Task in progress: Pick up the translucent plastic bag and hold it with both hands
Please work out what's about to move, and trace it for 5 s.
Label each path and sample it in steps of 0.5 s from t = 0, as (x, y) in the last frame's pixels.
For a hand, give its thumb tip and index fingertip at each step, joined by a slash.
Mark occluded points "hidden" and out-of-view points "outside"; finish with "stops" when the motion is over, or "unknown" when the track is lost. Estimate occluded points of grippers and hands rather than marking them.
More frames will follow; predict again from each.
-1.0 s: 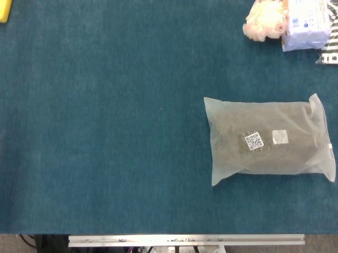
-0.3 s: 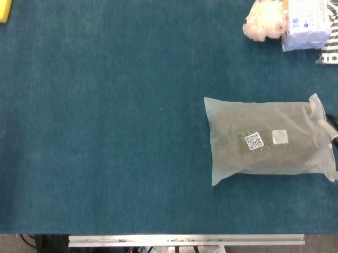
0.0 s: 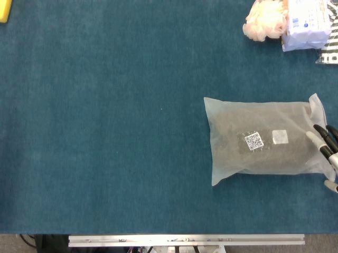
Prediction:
translucent plastic bag: (269, 138) (269, 138) (268, 138) (251, 131) (254, 125) (247, 114) (225, 101) (193, 91) (163, 91) (141, 92) (132, 95)
left robot hand: outside outside outside outside outside (9, 121)/(13, 87) (34, 120)/(34, 76) (59, 124)/(55, 69) (81, 120)/(79, 64) (91, 123)/(94, 65) (89, 116)/(102, 66)
right robot hand: (325, 182)/(307, 133) (314, 172)/(296, 126) (309, 158)/(294, 114) (293, 136)/(281, 111) (299, 121)/(293, 106) (296, 104)/(290, 89) (276, 90)/(271, 72) (245, 80)/(240, 62) (215, 80)/(210, 62) (191, 81)/(184, 63) (179, 83)/(172, 65)

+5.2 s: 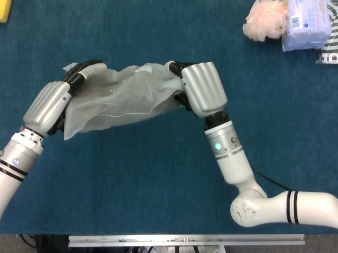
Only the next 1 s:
translucent plastic bag: (128, 95) (124, 98) (120, 93)
left robot hand: (89, 113)/(105, 66) (75, 105)/(89, 82) (70, 108)/(62, 75)
right robot hand: (174, 84)/(167, 66) (175, 88)/(167, 70) (186, 87)/(172, 42)

